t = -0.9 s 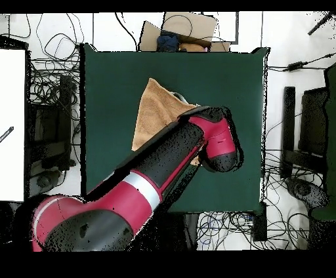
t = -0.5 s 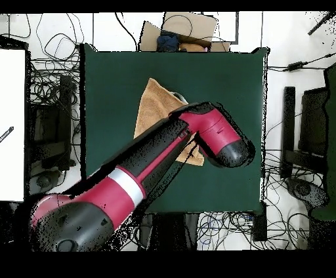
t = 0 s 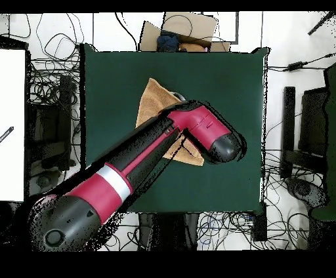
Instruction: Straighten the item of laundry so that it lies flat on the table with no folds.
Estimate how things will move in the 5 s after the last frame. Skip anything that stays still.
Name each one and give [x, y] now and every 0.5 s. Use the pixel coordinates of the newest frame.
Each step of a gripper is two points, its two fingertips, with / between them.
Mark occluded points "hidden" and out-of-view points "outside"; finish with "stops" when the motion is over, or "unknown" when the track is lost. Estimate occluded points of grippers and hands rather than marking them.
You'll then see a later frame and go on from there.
orange towel: [173, 126] [173, 126] [173, 126] [173, 125] [180, 122] [187, 119] [189, 118] stops
robot gripper: [216, 141]/[208, 144] [208, 138]/[200, 141] [202, 135]/[196, 138] [205, 131]/[202, 133] [219, 119]/[217, 120] [227, 113]/[225, 114] stops

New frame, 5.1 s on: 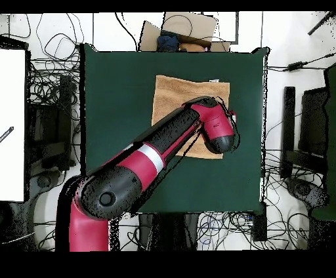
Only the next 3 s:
robot gripper: [228, 112]/[226, 113] [229, 110]/[227, 111] [229, 109]/[227, 110] [229, 105]/[223, 109] [232, 101]/[225, 104] [232, 101]/[225, 105] [224, 104]/[217, 108]

